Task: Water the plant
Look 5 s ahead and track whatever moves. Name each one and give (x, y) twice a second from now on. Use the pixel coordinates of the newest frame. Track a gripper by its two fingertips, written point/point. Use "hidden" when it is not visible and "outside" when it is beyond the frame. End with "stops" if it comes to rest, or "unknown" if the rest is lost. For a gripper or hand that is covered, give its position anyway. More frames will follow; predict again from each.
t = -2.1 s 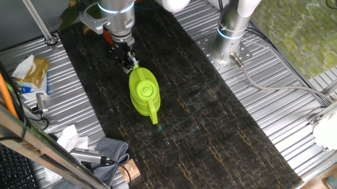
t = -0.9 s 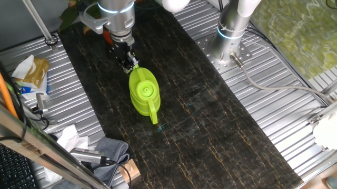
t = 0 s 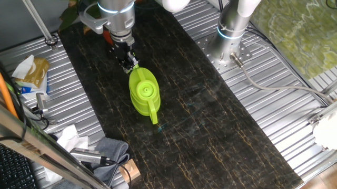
gripper: (127, 71)/(127, 71) (127, 71)/(127, 71) (126, 71)/(126, 71) (125, 72)/(125, 72) (123, 74)/(123, 74) (124, 83)/(124, 83) (126, 86)/(126, 86) (128, 87)/(128, 87) (130, 87)/(128, 86) (137, 85)/(129, 84) (140, 82)/(131, 81)

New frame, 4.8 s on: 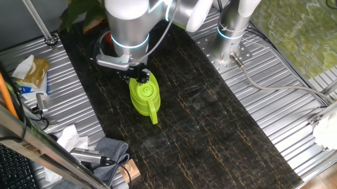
gripper: (139, 84)/(130, 82) (143, 80)/(133, 79) (145, 78)/(136, 77) (146, 77)/(137, 77) (147, 76)/(137, 77) (148, 77)/(138, 78) (147, 77)/(138, 78) (147, 78)/(138, 78) (147, 78)/(137, 79) stops

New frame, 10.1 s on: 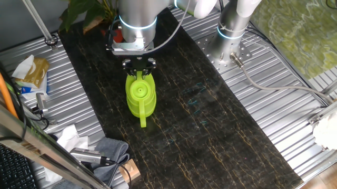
gripper: (141, 78)/(136, 78) (141, 77)/(137, 77) (139, 77)/(139, 77) (139, 77)/(139, 77) (139, 77)/(139, 77) (140, 77)/(138, 77) (144, 77)/(133, 77) (146, 76)/(131, 77) (145, 77)/(133, 77) (142, 75)/(132, 75) (145, 74)/(130, 74)

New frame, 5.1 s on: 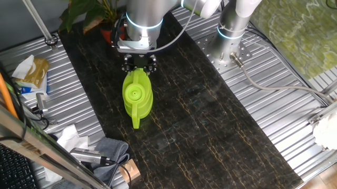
gripper: (146, 74)/(131, 74) (145, 75)/(130, 75) (144, 76)/(129, 76) (143, 78)/(129, 77) (141, 80)/(131, 79) (141, 80)/(131, 80) (141, 81)/(131, 81) (141, 82)/(131, 81) (141, 82)/(130, 81) (140, 83)/(130, 82) (139, 84)/(129, 84)

